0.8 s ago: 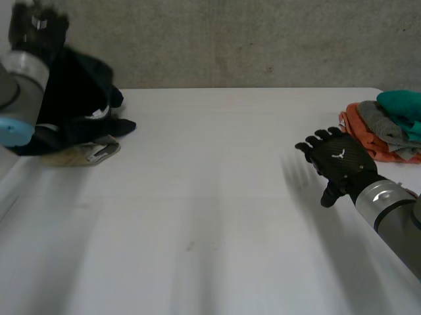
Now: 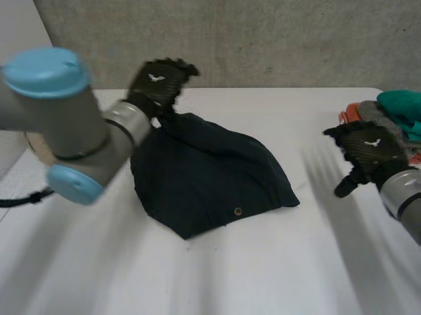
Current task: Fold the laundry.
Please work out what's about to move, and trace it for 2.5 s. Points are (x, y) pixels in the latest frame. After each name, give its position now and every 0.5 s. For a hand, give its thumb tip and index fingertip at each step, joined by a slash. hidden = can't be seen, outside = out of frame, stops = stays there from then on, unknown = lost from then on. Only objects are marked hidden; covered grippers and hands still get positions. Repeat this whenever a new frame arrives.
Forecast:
dark navy shorts: (205, 172) (214, 159) (232, 152) (248, 169) (251, 168) (250, 165)
left robot hand: (168, 123)/(197, 73) (145, 125)/(165, 94) (165, 143)/(177, 121) (179, 196)/(192, 161) (159, 203)/(171, 168) (161, 196)/(170, 175)
right robot hand: (338, 193)/(324, 133) (306, 156)/(296, 114) (310, 98)/(302, 72) (312, 162)/(297, 114) (305, 212)/(296, 169) (291, 199)/(284, 176)

